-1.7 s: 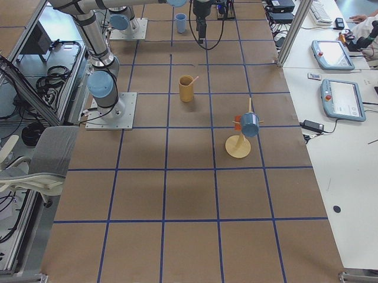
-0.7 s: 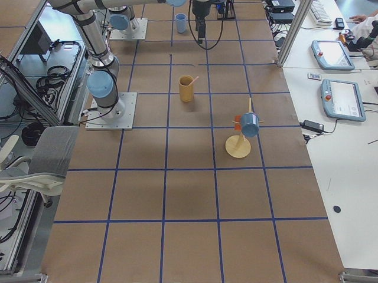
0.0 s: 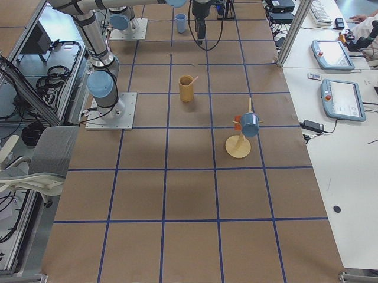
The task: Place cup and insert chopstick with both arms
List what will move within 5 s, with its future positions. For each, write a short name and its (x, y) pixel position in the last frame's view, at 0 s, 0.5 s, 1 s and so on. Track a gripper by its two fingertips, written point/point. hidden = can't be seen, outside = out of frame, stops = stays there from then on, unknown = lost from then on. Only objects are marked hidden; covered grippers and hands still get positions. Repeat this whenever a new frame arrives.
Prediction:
robot's left gripper: outside outside outside outside (194, 6)/(195, 14) (187, 15)/(187, 23) (185, 14)/(185, 22) (182, 15)/(182, 23) (181, 20)/(181, 23) (182, 21)/(182, 21) (188, 22)/(188, 22)
robot's right gripper: (198, 32)/(199, 44) (197, 32)/(199, 43) (197, 32)/(199, 44) (197, 33)/(199, 45) (197, 35)/(199, 46) (206, 45)/(208, 56) (199, 53)/(196, 64) (196, 64)/(190, 74) (199, 71)/(193, 81) (197, 76)/(195, 80) (198, 77)/(197, 80)

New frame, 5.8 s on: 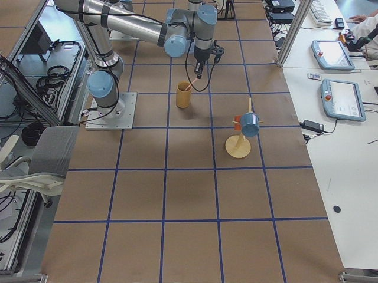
pink chopstick: (188, 88) (188, 86) (189, 84) (192, 80) (196, 71) (201, 58) (204, 44) (200, 40) (196, 36) (193, 36) (192, 38)
robot's left gripper: (191, 41)/(192, 41) (187, 50)/(188, 50) (186, 51)/(189, 53) (188, 42)/(198, 47) (197, 14)/(205, 20) outside outside stops
robot's right gripper: (199, 77)/(199, 78) (200, 75)/(199, 76) (201, 74)/(200, 75) (204, 69)/(204, 70) (207, 60)/(206, 62) (211, 45)/(211, 46) (213, 28)/(212, 29) (209, 15)/(209, 16) (202, 18)/(201, 19) (199, 21)/(198, 21) (195, 21)/(195, 22)

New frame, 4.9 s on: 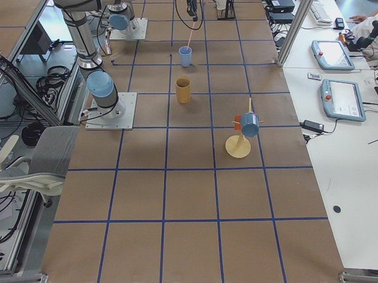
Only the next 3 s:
pink chopstick: (191, 36) (195, 47) (194, 48) stops
robot's right gripper: (196, 20)/(196, 21) (195, 22)/(194, 26) (196, 17)/(194, 26) (197, 23)/(197, 31) (196, 32)/(195, 42) (197, 35)/(197, 46) (197, 37)/(197, 48)

